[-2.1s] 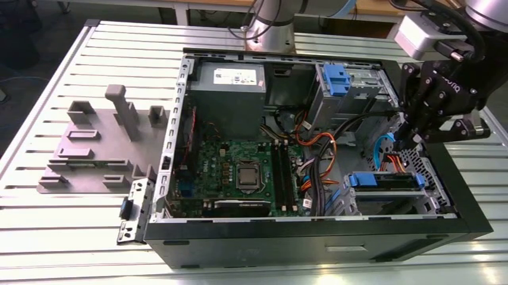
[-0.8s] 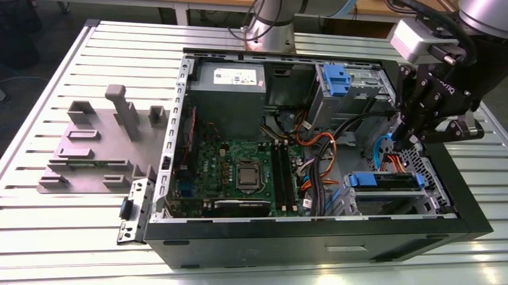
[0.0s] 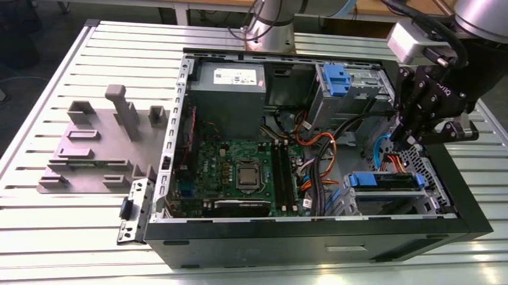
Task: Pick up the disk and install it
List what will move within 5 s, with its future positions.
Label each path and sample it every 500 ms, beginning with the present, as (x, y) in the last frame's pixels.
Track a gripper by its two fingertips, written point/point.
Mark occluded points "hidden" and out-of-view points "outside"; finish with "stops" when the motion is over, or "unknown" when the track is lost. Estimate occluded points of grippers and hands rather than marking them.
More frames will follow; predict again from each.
gripper: (397, 140)/(402, 148) (398, 140)/(402, 148) (399, 144)/(404, 152) (400, 145)/(405, 152) (401, 147)/(403, 150) (399, 147)/(401, 151) (396, 148)/(398, 151) (396, 150)/(398, 153) (395, 149)/(397, 153) (393, 152)/(395, 156) (393, 154)/(395, 157)

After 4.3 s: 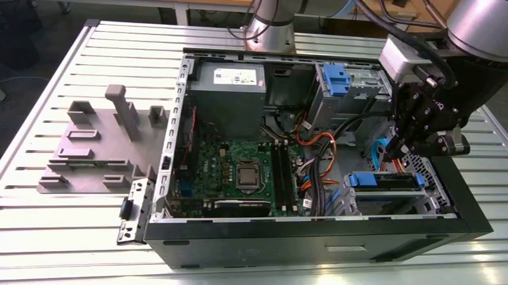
gripper: (394, 151)/(396, 155) (393, 153)/(395, 157) (393, 154)/(394, 157) (392, 157)/(394, 160) (393, 162)/(395, 165) (393, 163)/(395, 167) (393, 166)/(395, 170) stops

